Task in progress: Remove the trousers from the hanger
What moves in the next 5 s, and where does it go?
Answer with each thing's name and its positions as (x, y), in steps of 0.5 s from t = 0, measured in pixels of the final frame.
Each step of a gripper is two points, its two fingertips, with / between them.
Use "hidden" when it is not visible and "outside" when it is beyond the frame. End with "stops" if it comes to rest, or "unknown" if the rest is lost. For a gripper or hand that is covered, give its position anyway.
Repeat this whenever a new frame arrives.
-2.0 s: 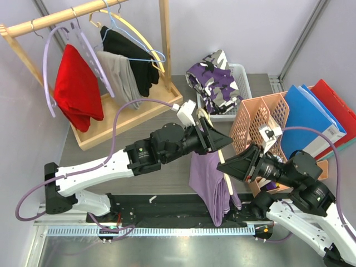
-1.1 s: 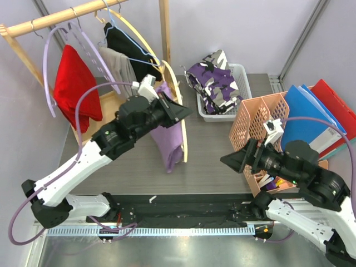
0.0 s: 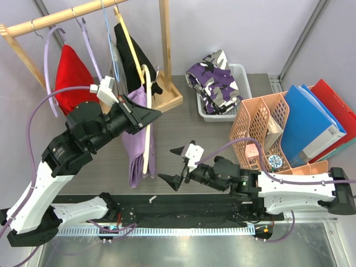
purple trousers: (138, 137) (148, 137) (146, 139) (142, 138) (139, 138) (141, 138) (143, 138) (143, 137) (144, 135) (142, 127) (153, 92)
cream plastic hanger: (147, 118) (141, 120) (140, 120) (139, 120) (138, 120) (138, 120) (138, 120) (135, 120) (134, 120) (132, 120) (127, 121)
robot's left gripper: (158, 112)/(159, 112) (150, 113)/(151, 113) (149, 114)/(149, 114) (148, 114)/(149, 114) (148, 114)/(149, 113) (148, 114)/(149, 113) (148, 114)/(149, 113) (145, 114)/(146, 113) (143, 114)/(143, 113) (141, 115)/(141, 115) (136, 116)/(137, 115)
robot's right gripper: (159, 173)/(170, 150) (139, 160)/(153, 139) (143, 158)/(156, 137) (140, 155)/(153, 135) (140, 154)/(153, 134) (137, 156)/(151, 134) (137, 155)/(151, 135) (143, 141)/(150, 134) (147, 134)/(149, 133) (142, 124)/(144, 123) (169, 72)/(171, 71)

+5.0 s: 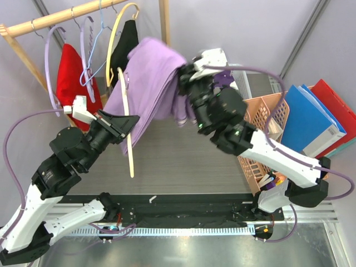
purple trousers: (154, 89) (231, 55) (211, 74) (187, 83) (233, 70) (253, 70) (234, 77) (224, 81) stops
cream plastic hanger: (127, 121) (125, 120) (121, 123) (118, 125) (125, 122) (130, 122) (131, 124) (129, 125) (128, 126) (132, 123) (139, 119)
robot's left gripper: (137, 116)/(138, 116) (137, 118)/(138, 117) (132, 121)/(132, 120) (129, 123)/(129, 122) (135, 122)/(135, 122) (144, 123)/(145, 122) (145, 126)/(146, 126) (146, 129)/(146, 129) (143, 129)/(144, 129) (143, 125)/(144, 125) (159, 118)/(159, 117)
robot's right gripper: (179, 60)/(181, 60) (248, 35)/(250, 35) (222, 69)/(224, 69) (203, 50)/(205, 51) (245, 29)/(247, 30) (267, 42)/(268, 42) (221, 56)/(222, 55) (202, 68)/(214, 66) (195, 76)/(214, 73) (173, 133)/(191, 131) (168, 168)/(173, 162)

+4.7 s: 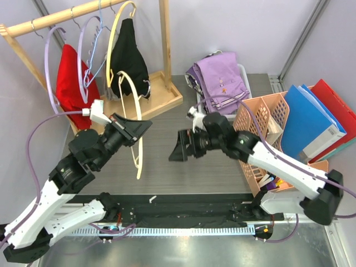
cream plastic hanger: (135, 121) (142, 117) (142, 116) (137, 114) (142, 121) (181, 130) (199, 93) (183, 67) (159, 44) (152, 22) (151, 28)
robot's left gripper: (149, 121)/(150, 121) (159, 115)/(160, 115) (157, 114)/(157, 113) (148, 111)/(149, 111) (150, 125)/(156, 117) (133, 138)/(141, 132) (120, 147)/(130, 142) (113, 151)/(122, 147) (110, 155)/(118, 151) (110, 159)/(119, 155) (121, 160)/(131, 156)
robot's right gripper: (170, 159)/(183, 154) (158, 167)/(163, 162) (138, 165)/(151, 157) (148, 153)/(149, 152) (163, 154)/(166, 152) (205, 159)/(207, 158) (209, 122)/(212, 121) (191, 87)/(193, 86) (174, 67)/(176, 66) (167, 44)/(170, 43) (169, 47)/(171, 46)

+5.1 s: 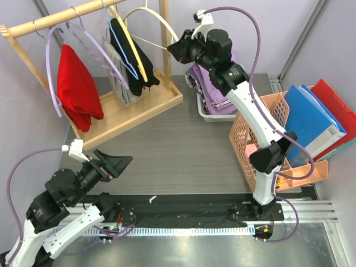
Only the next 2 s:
robot's left gripper: (122, 160)/(131, 156) (132, 159)/(142, 155) (149, 161)/(159, 156) (164, 166)/(168, 160) (162, 162)/(159, 157)
robot's right gripper: (169, 48)/(171, 47) (165, 62)/(177, 61) (184, 97)/(200, 96) (194, 153)/(204, 157) (206, 146)/(209, 151)

